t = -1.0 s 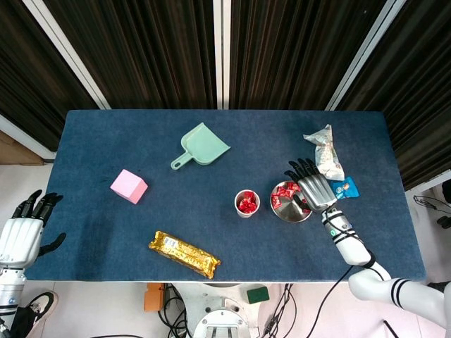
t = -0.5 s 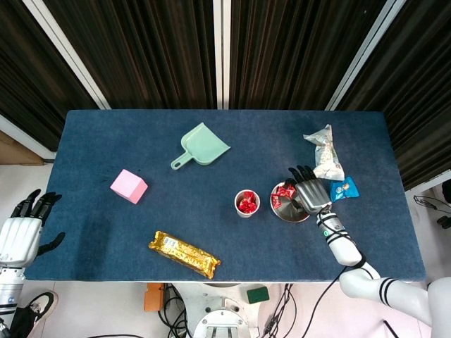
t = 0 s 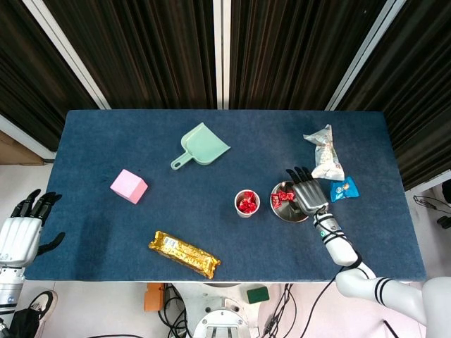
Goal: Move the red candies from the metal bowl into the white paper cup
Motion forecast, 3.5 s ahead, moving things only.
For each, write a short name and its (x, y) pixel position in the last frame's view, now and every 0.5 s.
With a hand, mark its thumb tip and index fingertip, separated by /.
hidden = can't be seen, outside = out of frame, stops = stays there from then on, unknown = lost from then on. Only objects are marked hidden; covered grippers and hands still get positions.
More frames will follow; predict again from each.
red wrapped candy: (285, 196) (288, 194) (265, 197) (251, 203) (247, 204) stops
right robot hand: (290, 201)/(284, 189) (290, 198)/(288, 189) (267, 201)/(264, 192) (254, 208)/(250, 199) (248, 209)/(238, 191) (260, 202)/(247, 180) (308, 192)/(303, 162) (382, 215)/(388, 182)

